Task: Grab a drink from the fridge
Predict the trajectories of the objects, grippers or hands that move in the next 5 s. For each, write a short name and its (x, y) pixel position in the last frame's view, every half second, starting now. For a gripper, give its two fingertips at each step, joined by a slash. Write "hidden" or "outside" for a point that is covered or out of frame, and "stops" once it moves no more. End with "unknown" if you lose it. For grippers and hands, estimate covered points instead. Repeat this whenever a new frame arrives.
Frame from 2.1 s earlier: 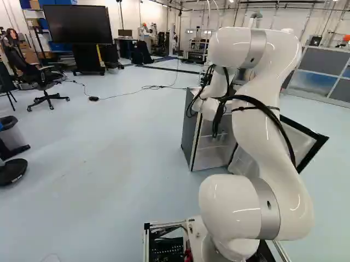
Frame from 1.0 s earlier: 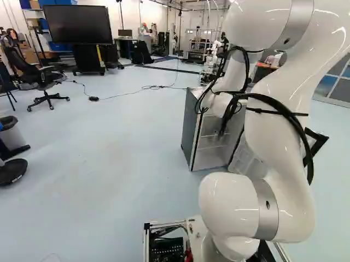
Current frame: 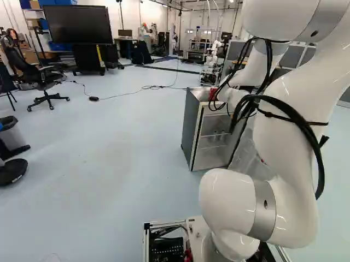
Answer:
robot's right gripper: (230, 91)/(252, 97) (237, 91)/(259, 98) (246, 89)/(268, 96) (255, 84)/(278, 92) (262, 86)/(285, 96) (267, 89)/(288, 101) (273, 89)/(295, 101) (277, 92)/(301, 102) (279, 101)/(304, 109) (283, 106)/(307, 114) (286, 111)/(310, 119)

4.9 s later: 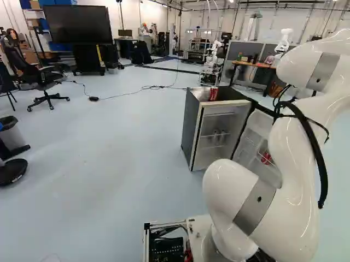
mini fridge door: (273, 151) (273, 151) (273, 151) (269, 153) (264, 154) (257, 155) (250, 156) (245, 155) (239, 155) (233, 154) (229, 153)
robot's right gripper: (286, 110)/(310, 118) (285, 117)/(308, 126) (281, 122)/(304, 132) (281, 125)/(305, 135) (282, 128)/(307, 139) (278, 130)/(303, 142) (272, 131)/(296, 142) (264, 131)/(289, 143) (257, 132)/(282, 143) (250, 133)/(274, 143) (243, 131)/(267, 141)

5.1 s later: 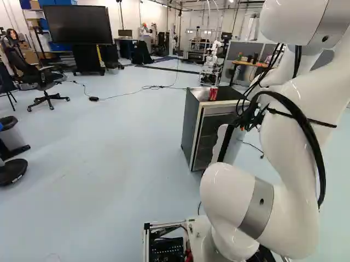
mini fridge door: (228, 152) (225, 150) (223, 149) (223, 149) (223, 149) (223, 149) (222, 148) (222, 147) (221, 145) (220, 143) (220, 141)
robot's right gripper: (242, 130)/(266, 140) (238, 124)/(261, 132) (233, 117)/(256, 124) (233, 119)/(257, 127) (234, 123)/(259, 129) (229, 124)/(253, 126) (223, 125)/(246, 123) (220, 126)/(242, 124) (217, 127)/(237, 125) (215, 123)/(234, 121) (213, 121)/(232, 118)

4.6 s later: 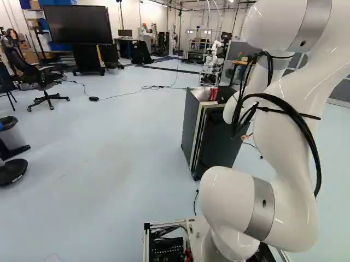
robot's right gripper: (214, 123)/(233, 120) (213, 121)/(231, 118) (212, 119)/(230, 116) (211, 118)/(229, 115) (212, 120)/(230, 117) (211, 120)/(230, 117) (208, 115)/(228, 112) (208, 111)/(228, 107) (209, 105)/(229, 101) (207, 97)/(227, 94) (204, 93)/(223, 91)

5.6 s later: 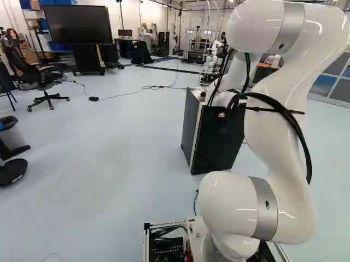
robot's right gripper: (204, 93)/(222, 93) (204, 92)/(222, 93) (207, 92)/(219, 92) (210, 89)/(217, 89) (211, 85)/(217, 85) (210, 85)/(217, 85) (207, 86)/(214, 86) (202, 89)/(209, 89) (196, 95)/(203, 95) (191, 104)/(199, 103) (189, 111)/(197, 111)

